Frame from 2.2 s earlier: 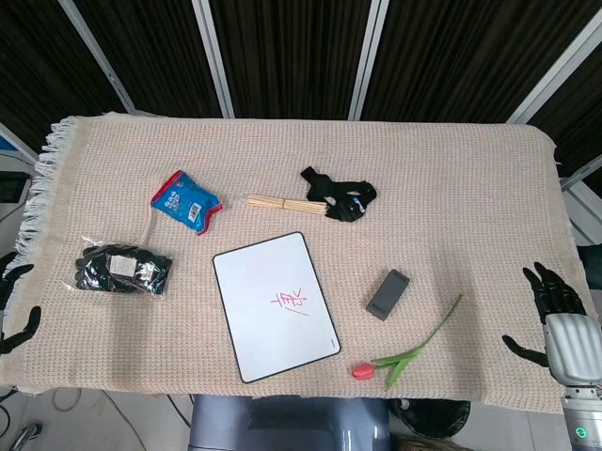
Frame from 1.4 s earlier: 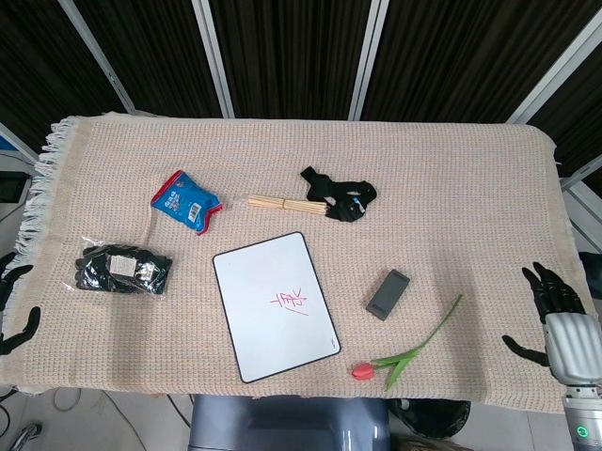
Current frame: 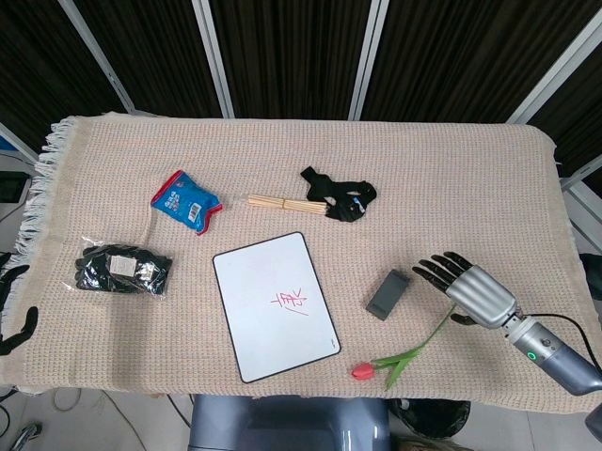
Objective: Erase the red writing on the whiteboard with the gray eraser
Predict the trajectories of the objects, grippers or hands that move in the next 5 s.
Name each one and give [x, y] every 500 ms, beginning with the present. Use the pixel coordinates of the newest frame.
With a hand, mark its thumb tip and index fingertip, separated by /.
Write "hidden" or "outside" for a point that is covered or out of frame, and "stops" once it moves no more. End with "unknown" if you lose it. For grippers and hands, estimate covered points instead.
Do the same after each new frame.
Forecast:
gray eraser: [388, 294] [388, 294] [388, 294] [388, 294] [388, 293] [389, 294] [389, 296] [381, 290] [355, 280] [312, 281] [291, 288]
right robot hand: [451, 317]/[413, 269] [424, 307]/[393, 274] [404, 303]/[375, 280] [393, 306]/[364, 286] [392, 305]/[367, 288] [394, 304]/[371, 286] [395, 305]/[372, 286] [388, 299]/[365, 278] [362, 291]/[339, 268] [320, 291]/[295, 268] [298, 297]/[274, 275]

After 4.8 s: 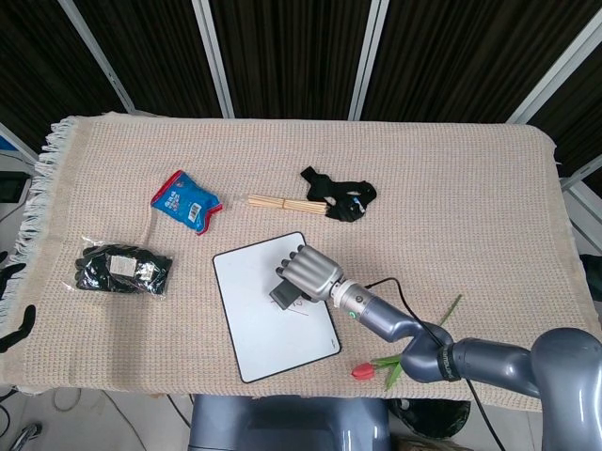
gray eraser: [294, 287] [285, 291] [284, 299] [300, 314] [301, 309] [283, 299] [269, 299] [278, 309] [319, 289] [362, 266] [373, 274]
right robot hand: [302, 296]/[277, 272] [291, 299]/[266, 279] [291, 307]/[265, 286] [306, 322]/[280, 301] [308, 318]/[282, 296] [289, 309]/[266, 285] [275, 309]/[253, 285] [285, 318]/[261, 296] [325, 299]/[303, 274] [366, 278]/[350, 249] [378, 288]/[360, 254]

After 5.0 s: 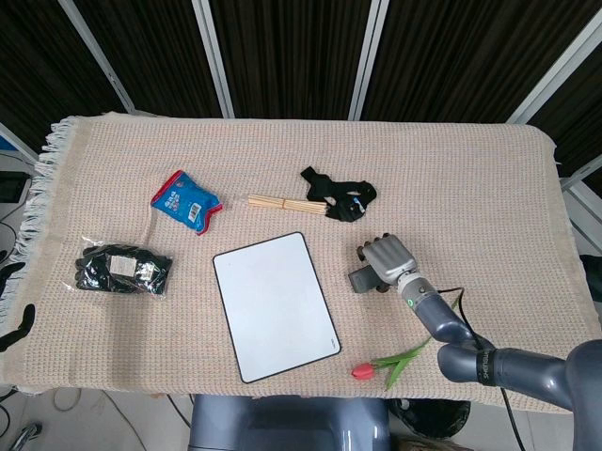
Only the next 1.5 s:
right robot hand: [378, 288]/[360, 256] [398, 283]/[374, 225] [451, 290]/[440, 222] [490, 319]/[493, 248]

